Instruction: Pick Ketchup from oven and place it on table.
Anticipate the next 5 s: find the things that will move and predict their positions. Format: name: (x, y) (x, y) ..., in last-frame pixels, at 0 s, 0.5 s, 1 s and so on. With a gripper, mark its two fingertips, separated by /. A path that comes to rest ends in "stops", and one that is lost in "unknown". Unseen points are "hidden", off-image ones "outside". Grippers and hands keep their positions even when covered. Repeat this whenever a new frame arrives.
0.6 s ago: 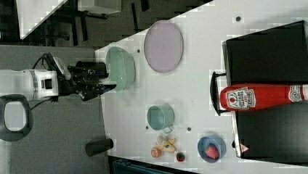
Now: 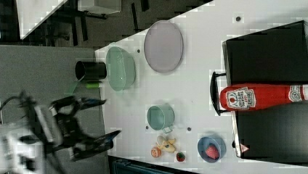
red ketchup bottle: (264, 97) (264, 97) (264, 97) (263, 98) (263, 100) (212, 91) (115, 72) (134, 77) (163, 84) (184, 90) (189, 95)
black robot gripper: (107, 100)/(121, 131) (166, 95)/(175, 128) (225, 89)/(229, 125) (240, 88)/(242, 121) (241, 89)/(242, 115) (196, 82)/(200, 103) (108, 67)/(119, 85) (128, 72)/(138, 88) (157, 80)/(166, 93) (174, 82)/(183, 94) (167, 76)/(178, 91)

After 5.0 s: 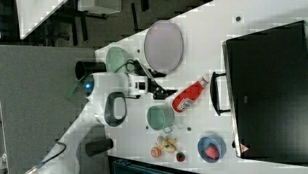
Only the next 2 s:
black robot gripper: (167, 75)/(178, 90) (137, 76)/(147, 94) (110, 77)/(119, 97) (107, 76)/(116, 96) (106, 75)/(115, 95)

